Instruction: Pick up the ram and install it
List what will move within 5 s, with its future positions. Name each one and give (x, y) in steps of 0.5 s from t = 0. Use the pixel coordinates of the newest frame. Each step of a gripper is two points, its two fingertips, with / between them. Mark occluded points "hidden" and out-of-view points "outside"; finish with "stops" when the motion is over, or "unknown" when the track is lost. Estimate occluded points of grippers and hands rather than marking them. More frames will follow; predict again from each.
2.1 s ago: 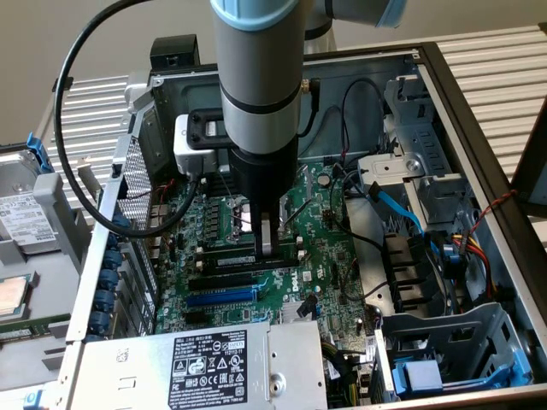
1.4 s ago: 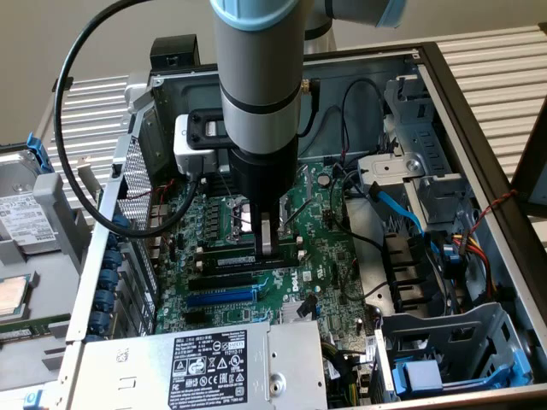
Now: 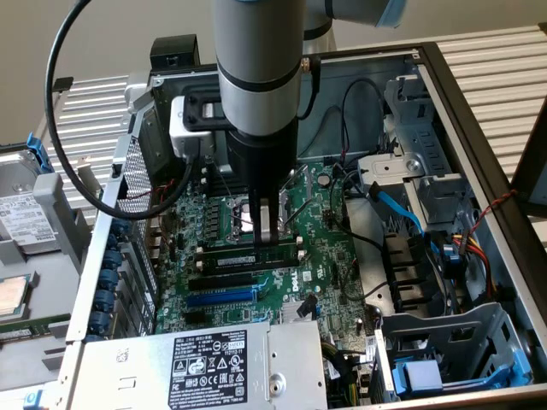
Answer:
black robot gripper: (266, 245)/(265, 232) (266, 242)/(265, 229) (266, 239)/(265, 226) (266, 237)/(265, 225) (266, 237)/(265, 225) (265, 235)/(265, 228) (265, 234)/(265, 230) (265, 233)/(265, 231) (265, 234)/(265, 232) (264, 237)/(264, 235) (263, 241)/(263, 238)

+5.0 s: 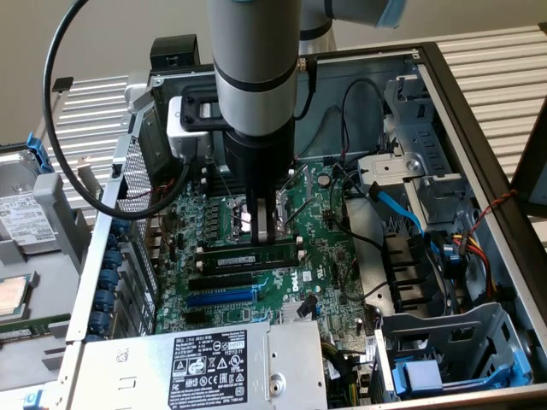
black robot gripper: (263, 241)/(263, 238) (262, 246)/(262, 243) (261, 250)/(261, 247) (261, 252)/(261, 249) (261, 252)/(261, 249) (260, 252)/(260, 249) (259, 247)/(259, 244) (259, 240)/(259, 237) (258, 233)/(258, 231) (258, 227)/(258, 224) (257, 221)/(257, 219)

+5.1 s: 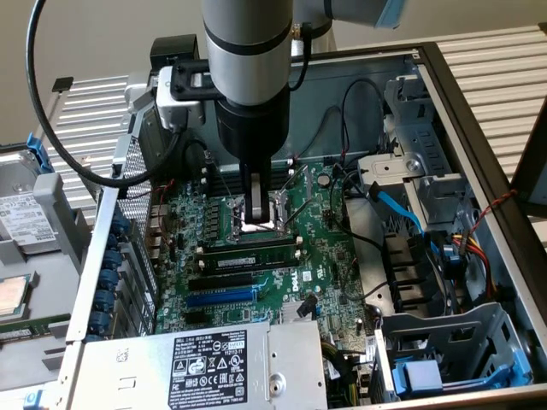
black robot gripper: (257, 220)/(257, 218) (257, 220)/(257, 217) (257, 220)/(257, 217) (257, 220)/(257, 217) (258, 220)/(258, 217) (259, 220)/(260, 218) (262, 221)/(263, 219) (264, 223)/(266, 220) (266, 224)/(268, 221) (268, 225)/(270, 223) (270, 226)/(272, 224)

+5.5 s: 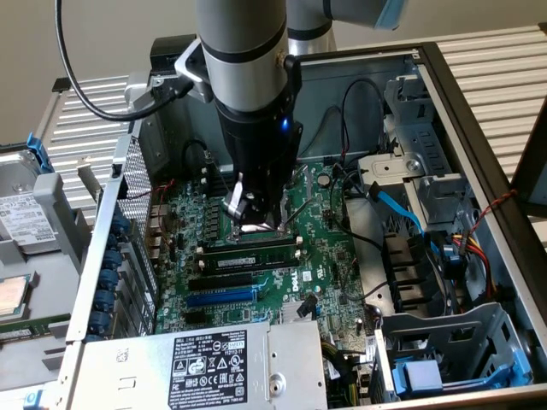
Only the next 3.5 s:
black robot gripper: (272, 227)/(274, 225) (273, 229)/(276, 227) (275, 230)/(278, 228) (277, 231)/(280, 230) (278, 233)/(282, 231) (279, 234)/(283, 233) stops

